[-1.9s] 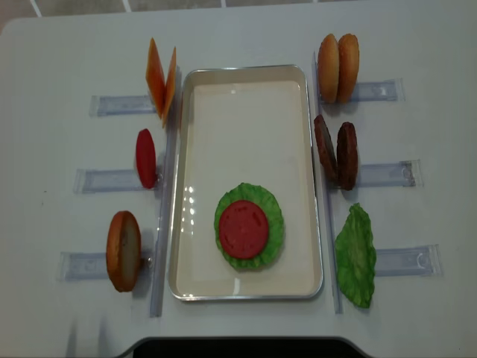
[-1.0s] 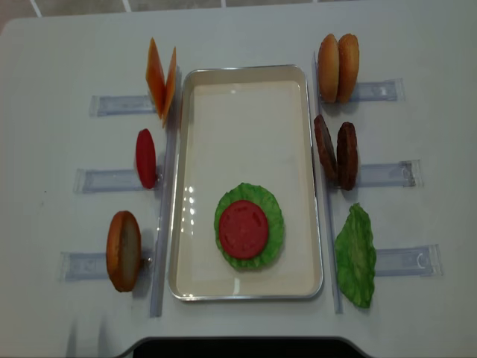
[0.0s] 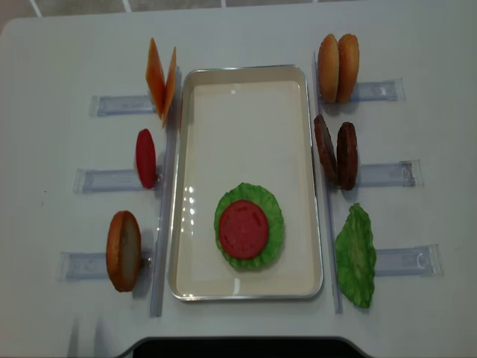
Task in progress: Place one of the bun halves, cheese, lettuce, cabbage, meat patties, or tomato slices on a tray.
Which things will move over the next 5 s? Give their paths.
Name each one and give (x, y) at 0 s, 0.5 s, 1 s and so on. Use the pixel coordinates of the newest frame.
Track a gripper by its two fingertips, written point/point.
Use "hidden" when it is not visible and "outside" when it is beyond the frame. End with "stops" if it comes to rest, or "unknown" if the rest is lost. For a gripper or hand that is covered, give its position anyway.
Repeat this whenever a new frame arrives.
black robot gripper: outside outside outside outside (456, 183)/(470, 201) (412, 192)/(427, 212) (372, 183)/(389, 198) (335, 170)/(354, 177) (312, 160)/(333, 161) (309, 152)/(331, 150) (306, 144)/(328, 140)

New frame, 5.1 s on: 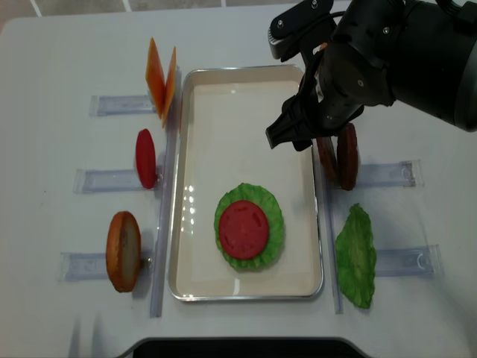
brown meat patty: (326, 148) (326, 148) (326, 148) (326, 148) (326, 148) (326, 150) (328, 147) (330, 143) (340, 139) (353, 133) (338, 166)
black robot gripper: (306, 142)/(328, 139) (307, 139)/(329, 136) (310, 143)/(332, 138) (313, 151)/(334, 146) (313, 153)/(334, 148) (317, 153)/(333, 148) (320, 148)/(333, 145) (323, 144)/(333, 141) (334, 138)/(344, 137) (347, 132)/(359, 132) (336, 160)/(348, 165)

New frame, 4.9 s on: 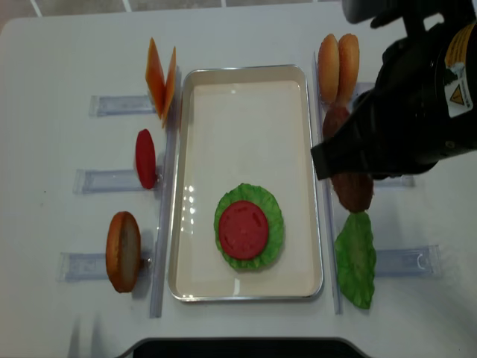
brown meat patty: (347, 159) (289, 203) (247, 229) (228, 226) (226, 216) (230, 220) (232, 219) (231, 213) stops
black robot gripper: (345, 153)/(357, 158) (291, 196)/(301, 203) (250, 221)/(259, 229) (233, 217)/(240, 225) (230, 208)/(237, 215) (233, 211)/(240, 219) (235, 211)/(243, 218) (235, 206)/(242, 214) (234, 206)/(241, 214) (235, 207)/(242, 215) (232, 207)/(247, 217)

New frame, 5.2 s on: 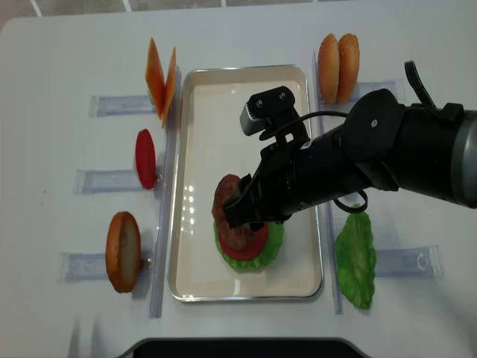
brown meat patty: (234, 213) (239, 211) (242, 212) (245, 214) stops
black robot gripper: (230, 207)/(250, 219) (228, 209)/(253, 225) (254, 187)/(275, 204) (280, 165)/(298, 183) (306, 143)/(320, 163) outside outside outside outside outside outside

